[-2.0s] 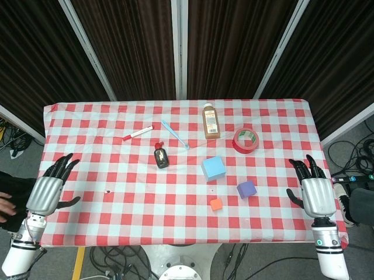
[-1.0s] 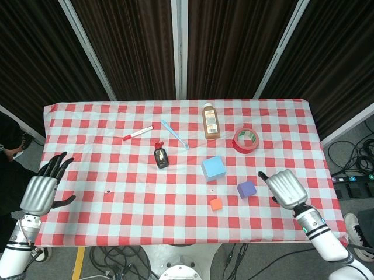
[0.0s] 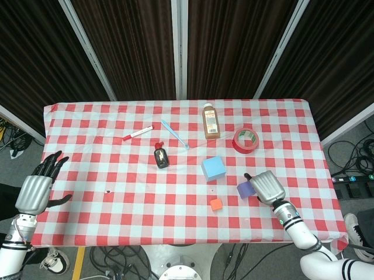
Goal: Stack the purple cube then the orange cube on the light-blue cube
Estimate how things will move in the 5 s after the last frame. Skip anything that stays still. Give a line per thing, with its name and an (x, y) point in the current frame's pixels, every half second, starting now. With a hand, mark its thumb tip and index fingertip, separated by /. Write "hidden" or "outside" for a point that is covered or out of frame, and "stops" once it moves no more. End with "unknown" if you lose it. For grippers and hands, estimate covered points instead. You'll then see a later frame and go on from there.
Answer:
purple cube: (247, 190) (247, 191) (247, 184) (248, 168) (228, 162) (220, 163) (218, 164) (217, 164) (216, 163) hidden (216, 163)
left robot hand: (72, 195)/(69, 157) (70, 196)/(67, 158) (70, 196)/(69, 159) (71, 197)/(69, 159) (68, 197)/(66, 159) (65, 198)/(62, 160) (64, 197)/(60, 159) stops
right robot hand: (258, 198)/(245, 174) (254, 197)/(244, 177) (254, 191)/(246, 171) (254, 176)/(249, 156) (233, 170)/(227, 149) (225, 171)/(218, 150) (223, 172)/(216, 151) (222, 172)/(214, 151) (221, 172)/(211, 145) (214, 182)/(198, 156) (219, 207)/(206, 187)

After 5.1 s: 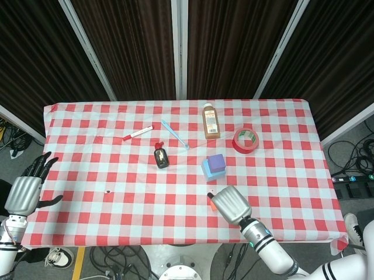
orange cube: (216, 204) (216, 204) (216, 204) (216, 204) (214, 203) (206, 186) (207, 168) (216, 156) (221, 157) (221, 158) (219, 160)
left robot hand: (63, 196)/(58, 158) (60, 197)/(55, 159) (56, 197)/(52, 159) (55, 197)/(51, 160) (54, 197)/(49, 160) (57, 196)/(52, 159) (59, 196)/(55, 158) stops
right robot hand: (221, 212)/(209, 194) (225, 211)/(213, 192) (223, 212)/(212, 192) (221, 211)/(210, 192) (218, 209)/(207, 192) (212, 193)/(200, 174) (213, 175)/(202, 155) (220, 162)/(211, 144) (224, 163)/(215, 144) (225, 165)/(216, 146) (222, 167)/(213, 146)

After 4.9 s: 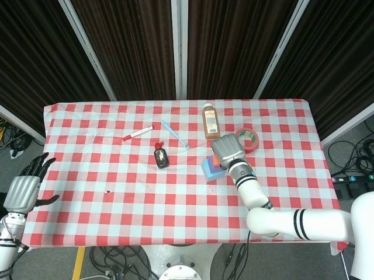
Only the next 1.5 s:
right robot hand: (222, 167)/(213, 146) (222, 167)/(213, 146) (223, 167)/(211, 141) (251, 150)/(245, 123)

